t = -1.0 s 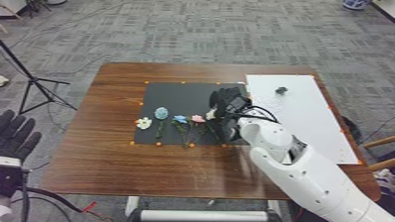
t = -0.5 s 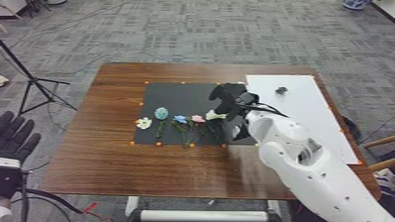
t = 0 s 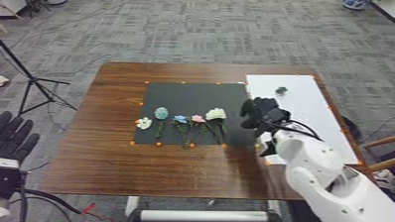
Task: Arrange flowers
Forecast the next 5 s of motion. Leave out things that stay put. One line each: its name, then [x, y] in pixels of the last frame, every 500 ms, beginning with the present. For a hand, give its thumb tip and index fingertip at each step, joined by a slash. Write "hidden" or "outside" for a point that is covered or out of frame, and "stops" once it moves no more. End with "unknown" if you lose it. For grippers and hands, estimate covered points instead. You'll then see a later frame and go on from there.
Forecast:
small dark teal flower: [281, 91] [281, 91] [281, 91] [281, 91] hidden hidden hidden hidden hidden hidden [233, 129]
left robot hand: [38, 135]/[31, 121] [38, 134]/[31, 121] [39, 136]/[32, 122] [40, 137]/[33, 123] [40, 136]/[33, 123] [41, 138]/[36, 124] [44, 138]/[38, 124] [46, 135]/[40, 121] [43, 133]/[37, 120] [44, 128]/[38, 113] [45, 128]/[40, 114]
right robot hand: [242, 125]/[242, 114] [238, 144]/[241, 131] [228, 142]/[230, 129] [238, 136]/[241, 125] [268, 104]/[272, 83] [268, 99]/[272, 84] [274, 97]/[276, 82] [277, 97]/[279, 81] [260, 108]/[259, 96] [239, 126]/[238, 115] [233, 131]/[233, 120]

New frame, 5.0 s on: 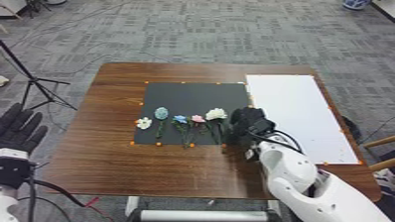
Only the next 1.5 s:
left robot hand: [45, 128]/[40, 114] [43, 130]/[36, 117] [35, 123]/[27, 110] [30, 117]/[19, 105]
right robot hand: [233, 131]/[233, 120] [228, 128]/[231, 114] [260, 103]/[262, 83] [286, 82]/[287, 57]

